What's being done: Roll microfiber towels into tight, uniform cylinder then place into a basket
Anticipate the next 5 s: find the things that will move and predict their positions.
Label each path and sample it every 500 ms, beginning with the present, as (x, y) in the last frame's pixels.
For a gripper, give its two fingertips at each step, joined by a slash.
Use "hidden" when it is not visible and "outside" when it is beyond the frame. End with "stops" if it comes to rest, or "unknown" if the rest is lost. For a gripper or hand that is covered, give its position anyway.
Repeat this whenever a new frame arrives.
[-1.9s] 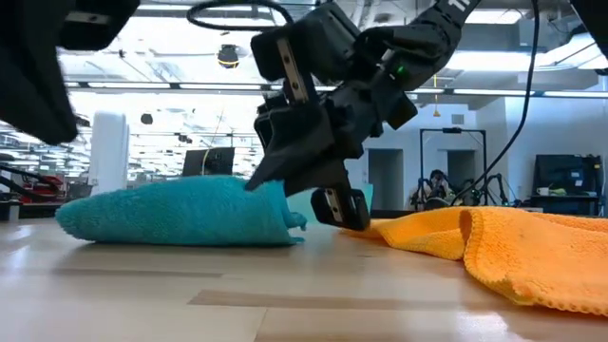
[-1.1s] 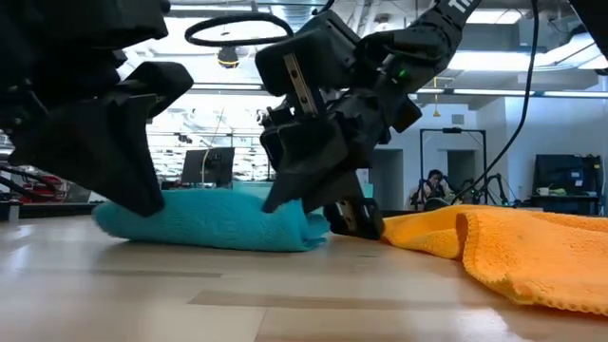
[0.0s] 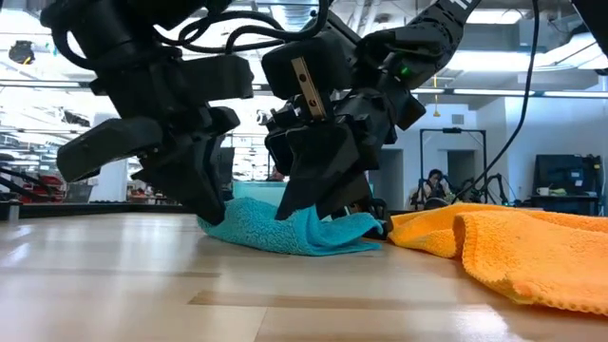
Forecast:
teal microfiber towel: (283, 229) (283, 234) (280, 237) (275, 237) (250, 233) (227, 227) (233, 224) (239, 220) (244, 220) (250, 220) (255, 220)
orange microfiber towel: (511, 251) (520, 250) (528, 252) (527, 252) (522, 250) (515, 249) stops
robot's left gripper: (222, 220)/(220, 222) (178, 175)/(176, 176) (233, 182)/(229, 183) (215, 246)/(210, 247) (159, 272)/(154, 274) (150, 250)/(145, 251) (143, 219)/(138, 219) (153, 113)/(146, 112) (182, 212)/(176, 212) (204, 219)/(201, 220) (219, 207)/(217, 208)
robot's right gripper: (286, 222)/(288, 227) (336, 234)/(338, 239) (358, 234)/(358, 240) (364, 234)/(364, 240) (343, 239)/(344, 244) (328, 247)/(331, 251) (334, 257)/(337, 260) stops

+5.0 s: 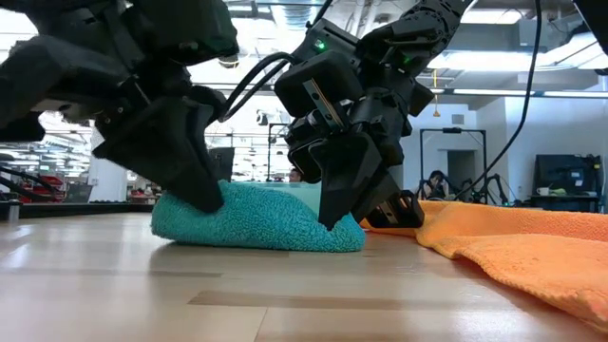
orange microfiber towel: (515, 249) (515, 249) (514, 249) (511, 249) (490, 237) (457, 215) (478, 203) (481, 210) (487, 225) stops
robot's left gripper: (219, 207)/(217, 208) (223, 190)/(222, 191) (200, 214)/(199, 215) (180, 239)/(179, 240) (162, 248)/(160, 249) stops
robot's right gripper: (335, 256)/(338, 259) (336, 256)/(338, 258) (334, 254)/(338, 258) (323, 248)/(329, 257) (319, 210)/(332, 236) (313, 90)/(313, 108) (401, 150)/(401, 150) (374, 66)/(376, 77) outside outside (313, 40)/(299, 52)

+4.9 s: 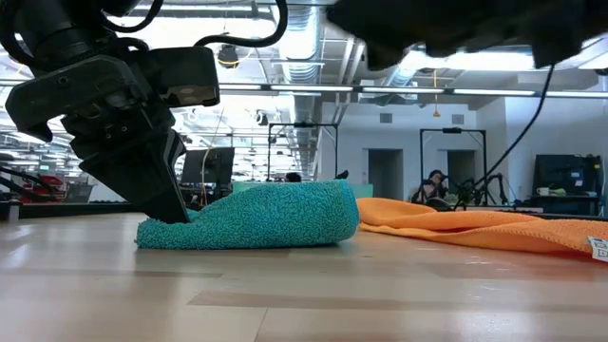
teal microfiber towel: (256, 219) (253, 221) (251, 224) (249, 229) (240, 228) (244, 229) (298, 223) (343, 215) (300, 207) (295, 207) (290, 217)
robot's right gripper: outside/(323, 14) (296, 174)/(276, 165) (314, 211)/(303, 200) (327, 230)/(317, 219) (321, 260)/(315, 252) (316, 245)/(310, 238) (372, 240)/(364, 234) (406, 202)/(398, 197) (356, 176)/(351, 172) (350, 174)/(347, 173) (324, 150)/(322, 152)

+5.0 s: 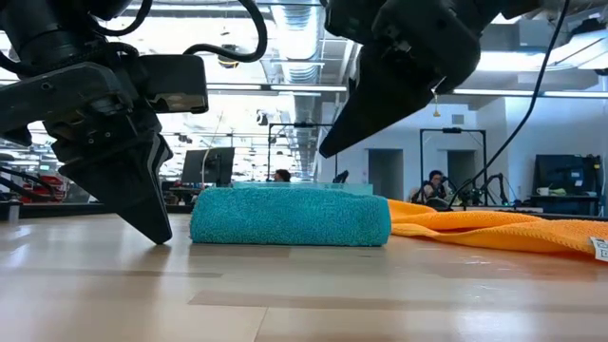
teal microfiber towel: (290, 217) (290, 217) (290, 217) (290, 217) (289, 218) (288, 223) (286, 226) (287, 224) (285, 224) (275, 227) (273, 226)
robot's left gripper: (166, 241)/(165, 242) (151, 232)/(149, 233) (211, 96)/(210, 96) (237, 140)/(236, 138) (251, 206)/(249, 210) (244, 232)/(242, 235) (243, 234)/(241, 234) (245, 232)/(245, 232) (243, 231)/(243, 232) (232, 235)/(231, 236) (234, 233)/(233, 234)
robot's right gripper: (324, 150)/(322, 152) (335, 160)/(331, 162) (326, 156)/(323, 159) (329, 167)/(330, 170) (334, 190)/(335, 191) (338, 201)/(338, 207) (345, 207)/(347, 217) (334, 201)/(336, 209) (326, 176)/(327, 188) (306, 233)/(307, 242) (312, 240)/(312, 241)

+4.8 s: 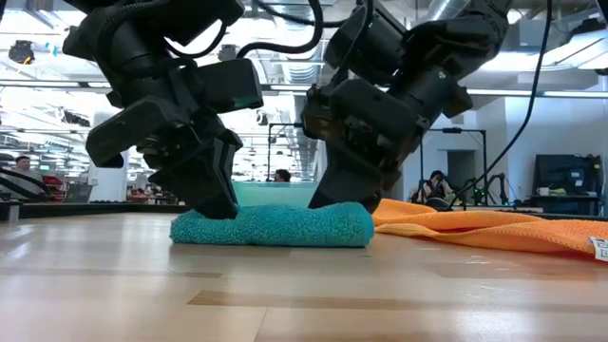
teal microfiber towel: (273, 226) (273, 225) (273, 224) (273, 224) (273, 227) (267, 221) (256, 196) (257, 156) (285, 142) (305, 173) hidden
robot's left gripper: (234, 233)/(233, 234) (232, 234)/(231, 235) (230, 235)/(229, 236) (230, 235)/(229, 236) (230, 235)/(229, 236) (230, 235)/(229, 236) (223, 182)/(222, 183) (234, 135)/(234, 136) (265, 139)/(265, 139) (285, 166)/(285, 166) (284, 184)/(284, 184)
robot's right gripper: (315, 243)/(316, 249) (312, 238)/(312, 242) (298, 191)/(302, 213) (302, 191)/(306, 210) (314, 221)/(319, 234) (319, 234)/(321, 237) (297, 205)/(297, 206) (284, 156)/(284, 156) (304, 140)/(304, 140) (323, 169)/(324, 169) (320, 188)/(321, 188)

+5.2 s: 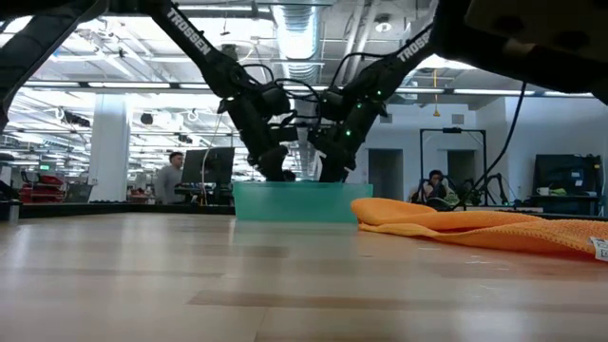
robot's left gripper: (281, 188)/(281, 189) (278, 193)/(280, 194) (278, 178)/(280, 180) (265, 152)/(267, 153) (260, 140)/(261, 139) (248, 134)/(247, 133) (274, 117)/(269, 116) (309, 95)/(302, 92) (311, 112)/(304, 109) (295, 111)/(292, 114) (315, 122)/(308, 126)
robot's right gripper: (319, 191)/(320, 191) (322, 193)/(323, 193) (327, 195)/(328, 195) (330, 196)/(334, 195) (340, 182)/(346, 183) (362, 142)/(365, 145) (415, 128)/(416, 132) (410, 113)/(413, 118) (379, 93)/(378, 100) (387, 1)/(381, 18) (398, 23)/(394, 39)

